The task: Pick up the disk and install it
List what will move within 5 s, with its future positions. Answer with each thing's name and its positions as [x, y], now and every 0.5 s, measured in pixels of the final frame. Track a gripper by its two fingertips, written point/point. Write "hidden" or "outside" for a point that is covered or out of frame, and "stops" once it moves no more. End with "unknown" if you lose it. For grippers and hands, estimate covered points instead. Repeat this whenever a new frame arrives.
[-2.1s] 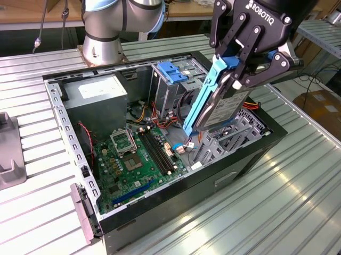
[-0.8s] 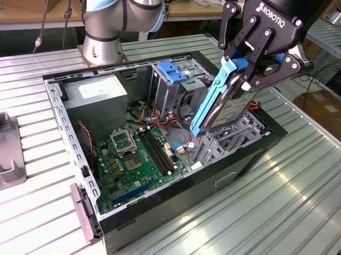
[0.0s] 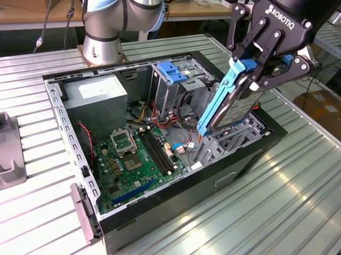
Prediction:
hard disk in blue caddy: [242, 94] [246, 93] [250, 93] [253, 92] [255, 92] [257, 91] [259, 91] [262, 90] [263, 90] [265, 89] [267, 89]
gripper: [232, 83]/[242, 95] [238, 82]/[248, 94] [240, 82]/[251, 93] [242, 81]/[253, 93] [245, 80]/[255, 92] [247, 80]/[257, 92] [249, 79]/[260, 91] [251, 79]/[262, 90] [254, 78]/[264, 89] [257, 78]/[267, 89] [258, 77]/[269, 88]

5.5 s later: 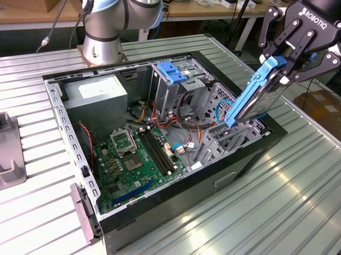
hard disk in blue caddy: [269, 88] [270, 88] [273, 88] [275, 88] [277, 88] [279, 87] [281, 87] [282, 87] [284, 87] [285, 87] [287, 87]
gripper: [260, 77]/[270, 88] [262, 76]/[272, 87] [264, 76]/[274, 87] [266, 76]/[277, 87] [268, 76]/[278, 87] [270, 76]/[280, 87] [272, 76]/[282, 87] [274, 76]/[284, 86] [275, 76]/[286, 86] [277, 75]/[288, 86] [279, 75]/[289, 86]

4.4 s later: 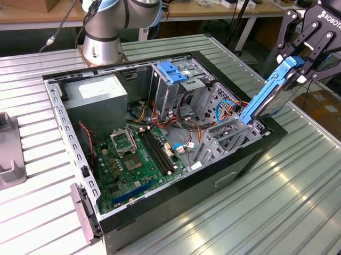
hard disk in blue caddy: [285, 87] [287, 87] [288, 87] [291, 87] [293, 87] [293, 87] [293, 87] [291, 87] [286, 89] [280, 90] [274, 91]
gripper: [277, 76]/[287, 86] [278, 75]/[289, 86] [280, 75]/[291, 85] [283, 76]/[294, 86] [285, 76]/[295, 86] [285, 76]/[295, 86] [285, 76]/[295, 86] [283, 76]/[294, 86] [279, 78]/[289, 88] [273, 80]/[283, 91] [265, 83]/[275, 94]

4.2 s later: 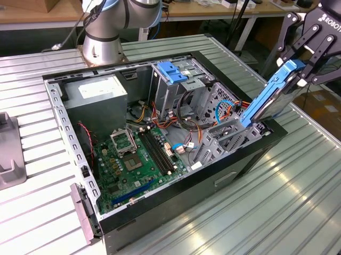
hard disk in blue caddy: [285, 90] [278, 91] [271, 92] [264, 93] [259, 94] [255, 97] [252, 98] [251, 99] [250, 101] [248, 104] [247, 105]
gripper: [276, 79]/[287, 89] [269, 81]/[280, 92] [262, 83]/[272, 94] [254, 82]/[264, 93] [250, 84]/[260, 94] [246, 87]/[256, 98] [244, 88]/[253, 98] [243, 88]/[252, 99] [242, 91]/[251, 101] [241, 93]/[250, 103] [240, 94]/[249, 105]

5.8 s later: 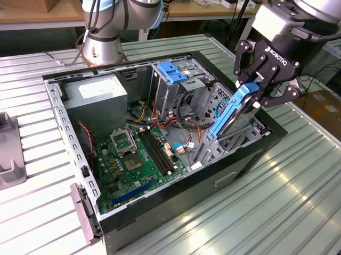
hard disk in blue caddy: [245, 109] [243, 112] [241, 115] [239, 117] [237, 119] [235, 121] [233, 124] [229, 129] [225, 134] [220, 139] [220, 140]
gripper: [237, 99]/[246, 109] [235, 102]/[244, 112] [233, 105]/[242, 115] [232, 108]/[240, 118] [230, 111]/[238, 121] [229, 113]/[237, 123] [228, 112]/[237, 123] [228, 111]/[238, 124] [229, 106]/[240, 119] [229, 104]/[239, 117] [229, 104]/[236, 114]

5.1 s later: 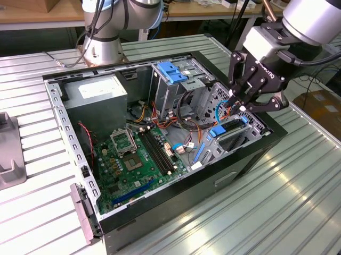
gripper: [230, 105]/[235, 113] [238, 107]/[238, 108] [245, 105]/[245, 105] [251, 103]/[251, 103] [254, 102]/[254, 102] [254, 102]/[254, 102] [254, 102]/[254, 102] [254, 102]/[255, 102] [255, 101]/[255, 101] stops

